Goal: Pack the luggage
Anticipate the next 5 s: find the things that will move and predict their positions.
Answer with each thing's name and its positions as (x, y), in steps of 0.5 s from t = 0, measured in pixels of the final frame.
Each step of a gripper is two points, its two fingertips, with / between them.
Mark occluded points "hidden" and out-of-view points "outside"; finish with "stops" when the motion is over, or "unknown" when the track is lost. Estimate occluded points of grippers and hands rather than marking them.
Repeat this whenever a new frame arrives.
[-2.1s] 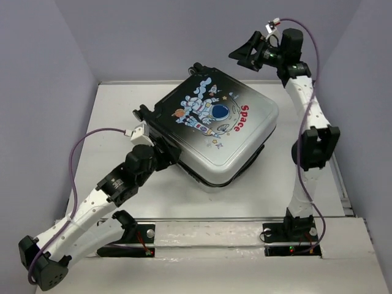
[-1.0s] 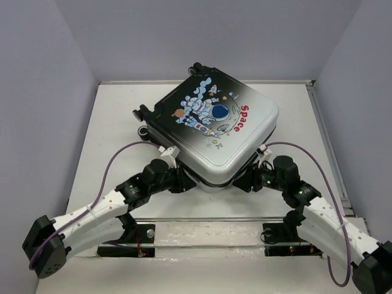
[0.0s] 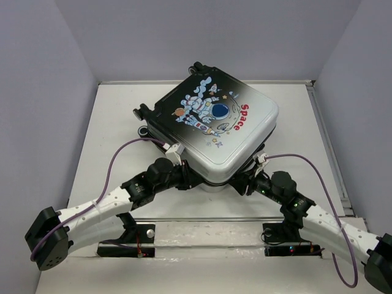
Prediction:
black and white astronaut suitcase: (209, 125) (209, 125) (209, 124) (212, 119) (214, 117) (214, 118) (214, 118) (214, 118) (213, 118) stops
robot's left gripper: (201, 179)/(203, 179) (201, 179)/(202, 179) (204, 178)/(205, 178) (214, 173)/(216, 173) (167, 123)/(183, 118) (148, 113)/(161, 103) (149, 109)/(159, 98) (146, 113)/(155, 100) (147, 109)/(155, 95) (147, 90)/(147, 90) (158, 102)/(158, 102)
robot's right gripper: (228, 180)/(233, 175) (226, 179)/(229, 176) (229, 177)/(229, 177) (222, 188)/(222, 188) (211, 180)/(211, 180) (210, 180)/(210, 180) (208, 181)/(209, 181) (205, 182)/(205, 182) (203, 182)/(203, 182) (201, 183)/(201, 183) (177, 172)/(177, 172)

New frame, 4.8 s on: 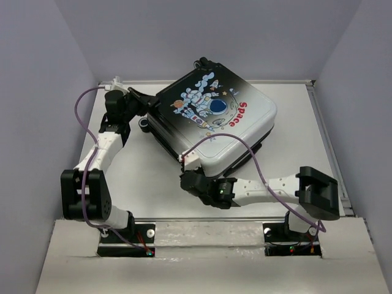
black and white astronaut suitcase: (209, 118) (212, 118) (220, 121) (221, 121) (221, 121) (221, 121) (220, 121) (220, 121) (220, 120) (221, 128) (219, 139)
robot's left gripper: (157, 99)/(157, 99) (132, 109)/(143, 98) (143, 126)/(153, 115) (139, 131)/(151, 120) (150, 133)/(162, 121) (148, 126)/(159, 114) (149, 125)/(159, 112) (151, 122)/(159, 111) (153, 120)/(159, 108) (158, 124)/(163, 116) (150, 144)/(157, 136)
robot's right gripper: (185, 175)/(185, 174) (190, 176)/(190, 176) (220, 185)/(220, 185) (219, 185)/(219, 185) (218, 185)/(218, 185) (217, 185)/(218, 185) (217, 185)/(217, 185) (217, 185)/(217, 185) (215, 184)/(215, 184) (187, 172)/(187, 172) (158, 173)/(158, 173)

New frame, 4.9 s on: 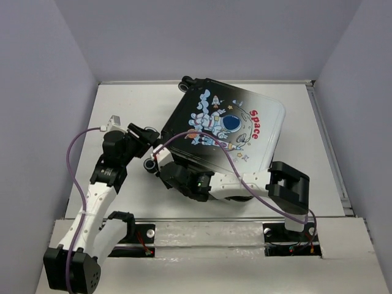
black and white astronaut suitcase: (219, 138) (217, 139) (220, 141) (226, 142) (214, 135) (198, 126) (201, 122) (201, 121) (201, 120) (202, 119) (205, 117)
robot's left gripper: (152, 142)/(159, 134) (147, 147)/(154, 139) (152, 149)/(160, 141) (161, 152)/(170, 147) (186, 166)/(195, 167) (205, 169)/(215, 171) (213, 162)/(223, 164) (214, 161)/(224, 161) (215, 158)/(224, 158) (216, 156)/(224, 156) (225, 155)/(234, 154)
robot's right gripper: (160, 171)/(160, 171) (151, 191)/(158, 180) (217, 144)/(236, 138) (269, 120)/(288, 127) (231, 77)/(243, 81) (207, 62)/(215, 66) (239, 134)/(239, 133) (234, 169)/(240, 166) (229, 170)/(232, 167) (228, 169)/(228, 169) (218, 174)/(218, 174)

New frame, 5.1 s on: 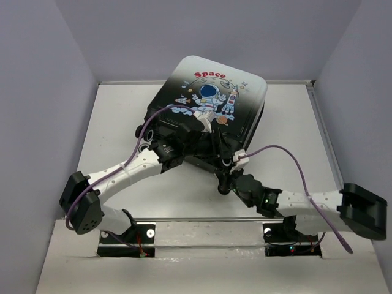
black and white astronaut suitcase: (205, 116) (202, 108) (202, 108) (202, 108) (203, 108) (212, 109) (228, 115) (225, 119) (236, 120) (243, 119) (243, 119)
robot's left gripper: (226, 155)/(235, 154) (218, 140)/(237, 143) (117, 120)/(138, 113) (125, 119)/(145, 115) (136, 123)/(148, 122) (147, 128)/(159, 127) (179, 150)/(188, 150) (176, 156)/(184, 154) (191, 161)/(198, 159) (209, 163)/(216, 162) (210, 163)/(216, 161)
robot's right gripper: (214, 171)/(214, 171) (201, 155)/(201, 155) (198, 160)/(198, 160) (198, 161)/(198, 161) (199, 161)/(199, 161) (202, 160)/(202, 160) (179, 156)/(179, 156) (149, 168)/(149, 168) (192, 182)/(198, 179) (207, 175)/(223, 166) (202, 170)/(219, 159)

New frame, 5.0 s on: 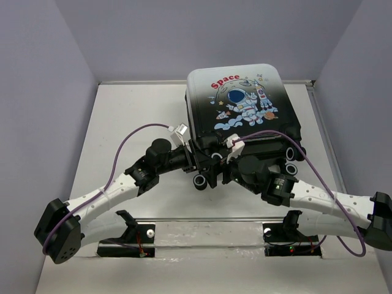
black and white astronaut suitcase: (243, 119) (243, 117) (244, 116) (244, 115) (244, 113) (242, 113) (244, 114) stops
robot's left gripper: (210, 163)/(216, 161) (209, 160)/(215, 157) (207, 154)/(213, 152) (206, 152)/(212, 149) (204, 150)/(210, 146) (200, 147)/(208, 141) (186, 150)/(194, 147) (193, 170)/(197, 170) (204, 153)/(211, 154) (210, 153)/(210, 153) (205, 154)/(205, 154)
robot's right gripper: (202, 170)/(219, 159) (200, 163)/(218, 153) (204, 155)/(223, 152) (195, 156)/(213, 151) (195, 150)/(212, 144) (198, 140)/(210, 138) (199, 140)/(212, 138) (209, 144)/(221, 142) (210, 146)/(222, 144) (211, 145)/(223, 143) (218, 149)/(229, 147)

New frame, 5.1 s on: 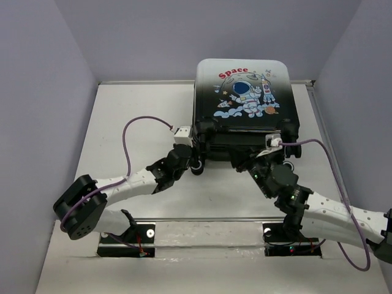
black and white astronaut suitcase: (245, 112) (242, 111) (241, 110) (241, 110) (243, 111) (247, 113) (252, 115) (254, 113) (253, 116) (250, 117) (232, 120)
robot's left gripper: (198, 150)/(198, 150) (188, 145)/(188, 145) (187, 147)/(187, 147) (164, 143)/(173, 141) (170, 149)/(178, 148) (181, 153)/(188, 153) (203, 160)/(211, 163) (211, 153)/(215, 155) (205, 152)/(205, 152) (199, 146)/(200, 146) (139, 124)/(157, 117)
robot's right gripper: (227, 145)/(230, 144) (199, 146)/(216, 140) (182, 149)/(202, 143) (185, 146)/(207, 141) (186, 142)/(206, 140) (200, 146)/(213, 146) (212, 155)/(224, 153) (214, 155)/(226, 153) (217, 160)/(229, 158) (214, 166)/(225, 162) (176, 167)/(191, 161)

